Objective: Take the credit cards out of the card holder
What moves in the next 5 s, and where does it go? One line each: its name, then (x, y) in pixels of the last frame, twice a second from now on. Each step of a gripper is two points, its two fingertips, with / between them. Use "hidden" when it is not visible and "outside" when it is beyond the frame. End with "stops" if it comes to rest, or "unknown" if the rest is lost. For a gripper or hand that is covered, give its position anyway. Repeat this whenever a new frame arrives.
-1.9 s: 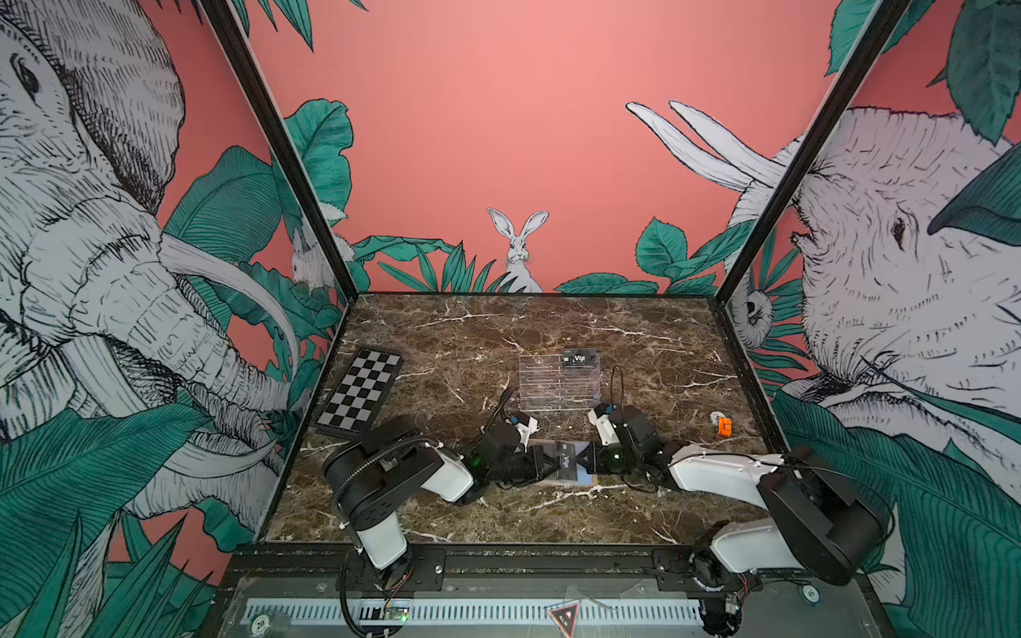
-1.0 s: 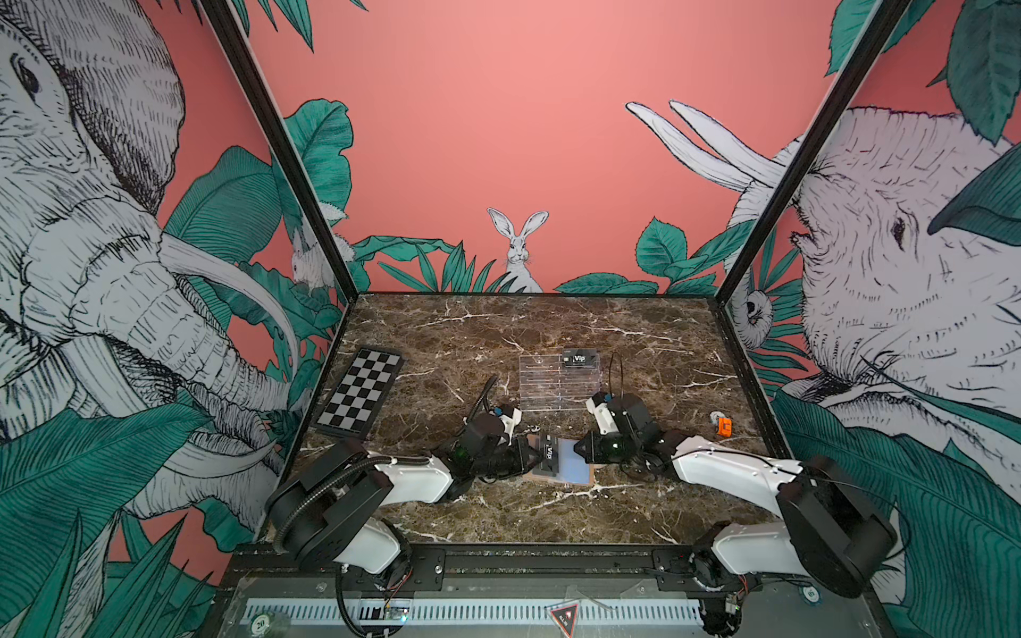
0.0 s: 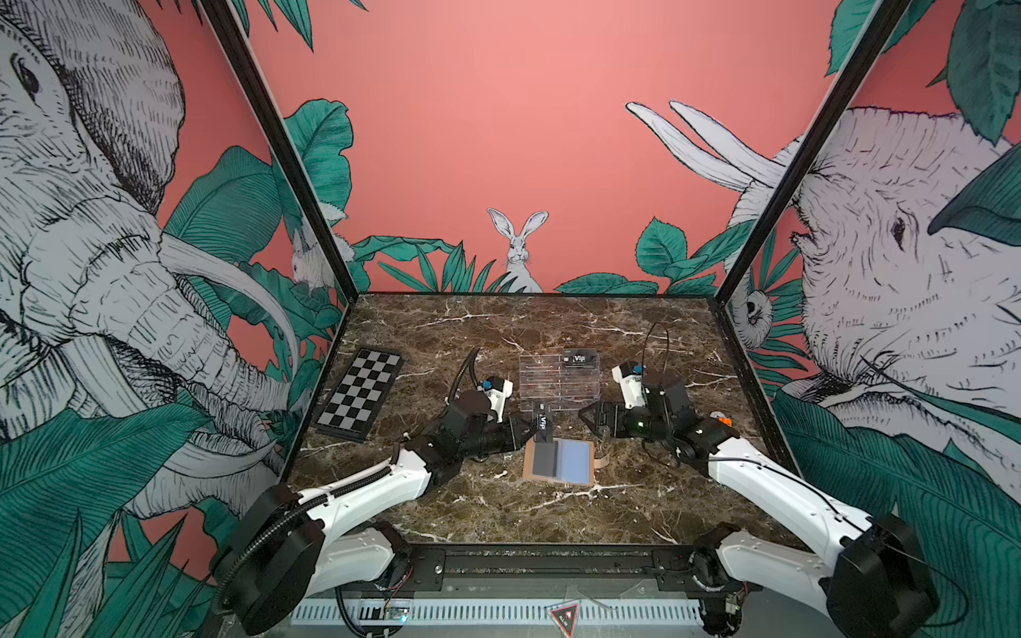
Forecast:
black credit card: (544, 423) (557, 396) (568, 384) (575, 380) (579, 380) (584, 387) (589, 387) (592, 374) (584, 364) stops
robot's left gripper: (536, 429)/(537, 428) (551, 401)/(551, 401) (561, 394)/(562, 394) (569, 388)/(569, 388) (574, 392)/(575, 392) (577, 392)/(579, 391) (553, 392)/(573, 388) (507, 388)/(541, 396) (497, 400)/(531, 415) (496, 409)/(529, 425) (501, 413)/(533, 426)
robot's right gripper: (580, 414)/(609, 413) (588, 396)/(614, 398) (591, 384)/(611, 389) (587, 380)/(601, 384) (586, 377)/(591, 380) (587, 378)/(587, 378) (592, 380)/(593, 380) (596, 374)/(598, 373) (591, 369)/(592, 367) (582, 361)/(582, 359) (578, 351)/(578, 349)

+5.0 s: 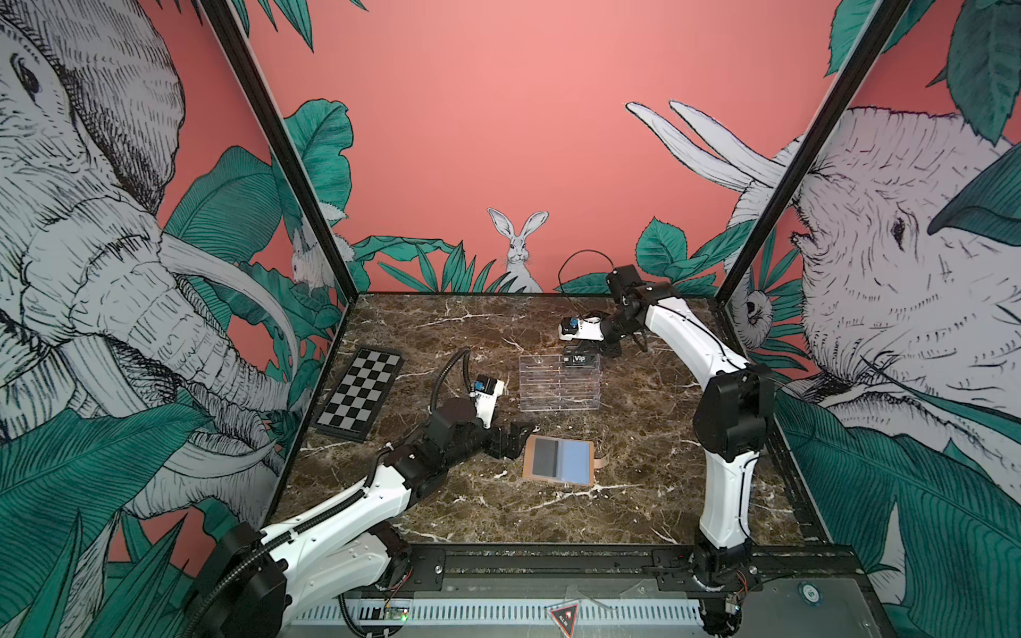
robot's left gripper: (501, 413)/(533, 426) (502, 415)/(533, 427) (503, 418)/(534, 430) (508, 422)/(538, 432) (510, 437)/(538, 440) (501, 441)/(530, 440) (501, 441)/(530, 439) (501, 441)/(529, 439) (501, 447)/(528, 444) (506, 454)/(531, 449) (513, 460)/(534, 454)
robot's right gripper: (578, 351)/(578, 349) (578, 356)/(578, 355) (576, 357)/(575, 352) (576, 346)/(576, 330) (594, 341)/(617, 308) (619, 346)/(658, 323) (637, 367)/(677, 355) (641, 386)/(679, 379) (631, 403)/(663, 400) (618, 417)/(642, 420) (606, 429)/(626, 435)

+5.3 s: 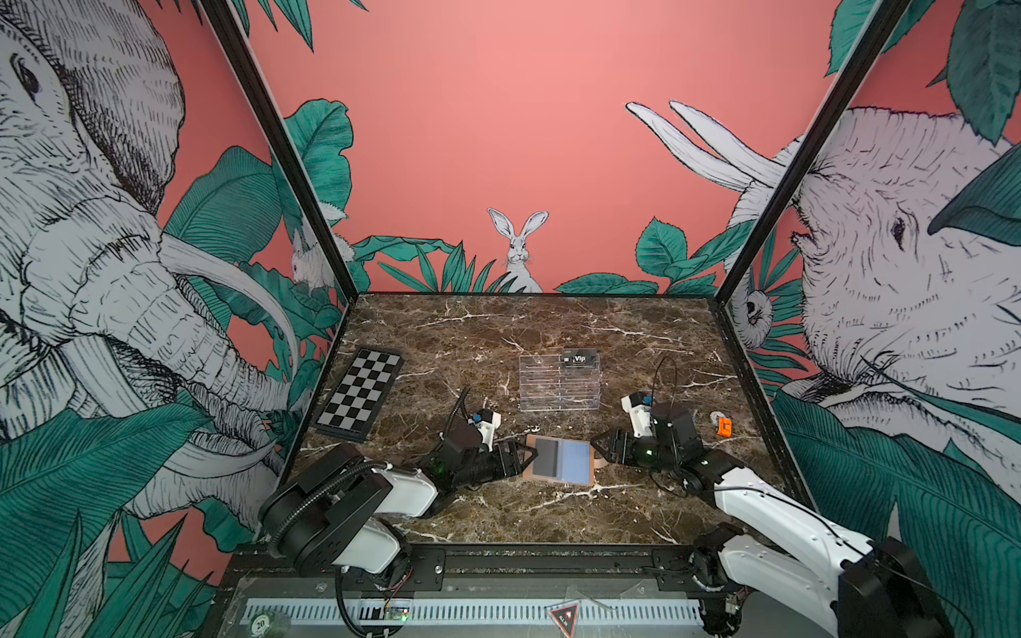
robot's left gripper: (517, 460)/(537, 454) (521, 460)/(540, 454) (529, 462)/(545, 456) (531, 463)/(546, 457) (533, 464)/(548, 458) (539, 462)/(549, 458) (543, 460)/(547, 459) stops
robot's right gripper: (592, 441)/(610, 444) (584, 450)/(597, 452) (584, 457)/(593, 458) (590, 457)/(597, 458) (593, 462)/(599, 463) (592, 460)/(597, 460) (591, 459)/(596, 460) (591, 459)/(596, 460) (591, 460)/(595, 460) (595, 462)/(602, 463) (601, 467)/(608, 469)

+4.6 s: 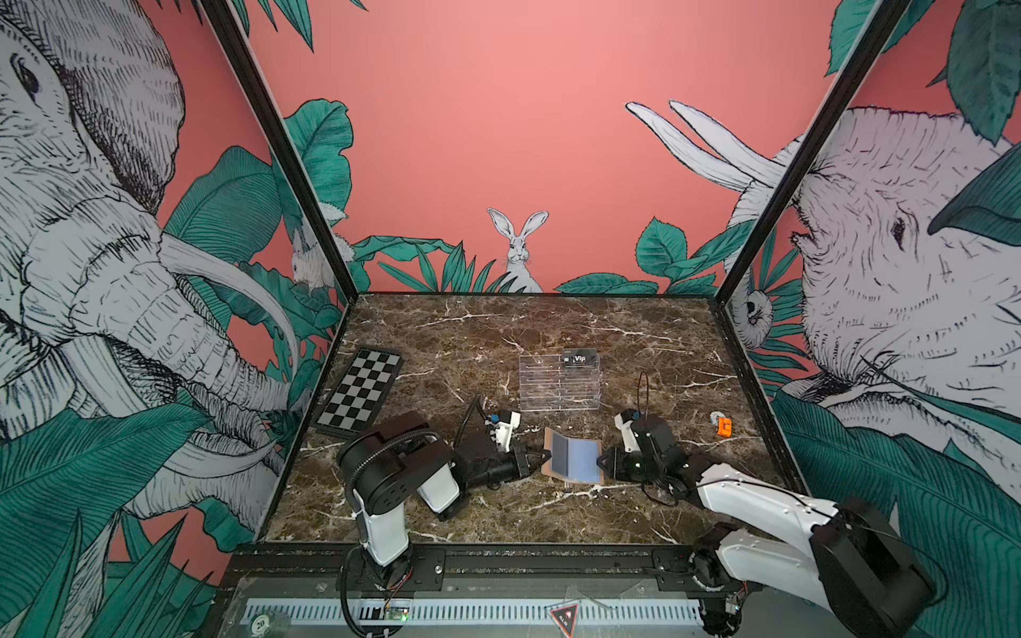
robot's left gripper: (550, 456)/(551, 456) (548, 457)/(553, 455) (550, 456)/(552, 455) (560, 450)/(561, 450) (558, 453)/(559, 452) (531, 463)/(542, 460) (505, 452)/(526, 447) (520, 434)/(544, 432) (552, 442)/(568, 440) (564, 451)/(577, 446) (565, 454)/(575, 449)
robot's right gripper: (598, 462)/(605, 463) (598, 465)/(604, 466) (597, 465)/(602, 465) (594, 463)/(599, 464) (594, 463)/(599, 464) (599, 466)/(606, 467) (607, 464)/(626, 467) (611, 447)/(642, 449) (607, 449)/(630, 452) (600, 448)/(611, 451) (597, 450)/(601, 452)

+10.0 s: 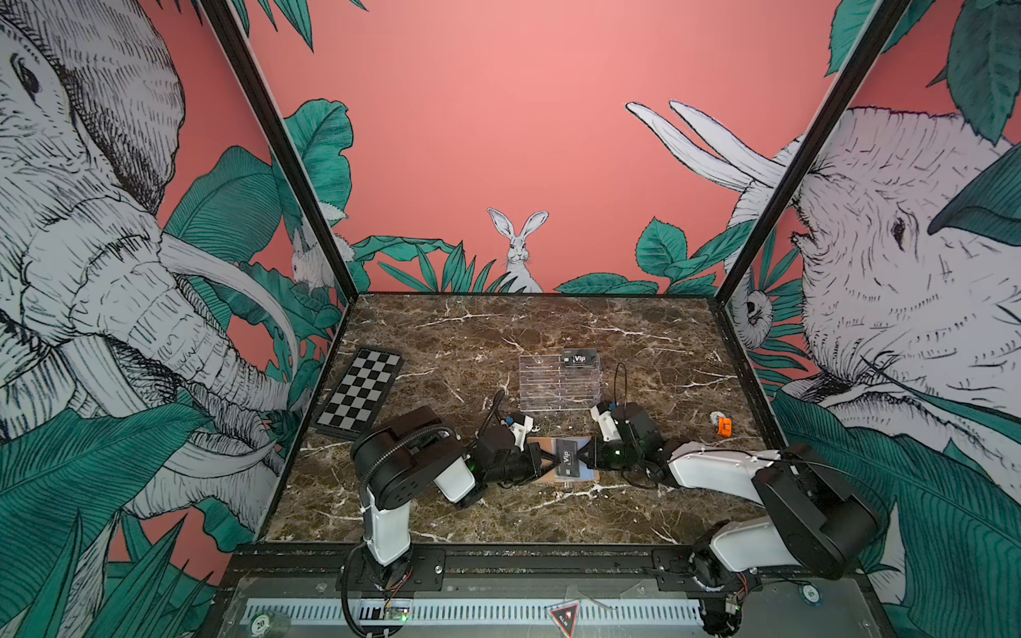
black credit card: (566, 458) (565, 458) (565, 458) (565, 458) (565, 458) (558, 456) (550, 453) (549, 445) (544, 429) (547, 435) (554, 442)
robot's left gripper: (558, 462)/(559, 461) (556, 463)/(556, 463) (553, 463)/(556, 461) (553, 463)/(557, 461) (557, 461)/(558, 461) (550, 458)/(551, 457) (542, 455)/(543, 455) (543, 446)/(543, 446) (538, 429)/(539, 430) (541, 441)/(542, 442) (546, 439)/(546, 439)
robot's right gripper: (578, 455)/(579, 455) (578, 455)/(580, 455) (579, 455)/(580, 455) (578, 455)/(580, 455) (578, 455)/(580, 455) (578, 455)/(580, 455) (579, 455)/(581, 455) (581, 448)/(584, 448) (583, 430)/(606, 425) (589, 432)/(615, 410) (587, 441)/(609, 410)

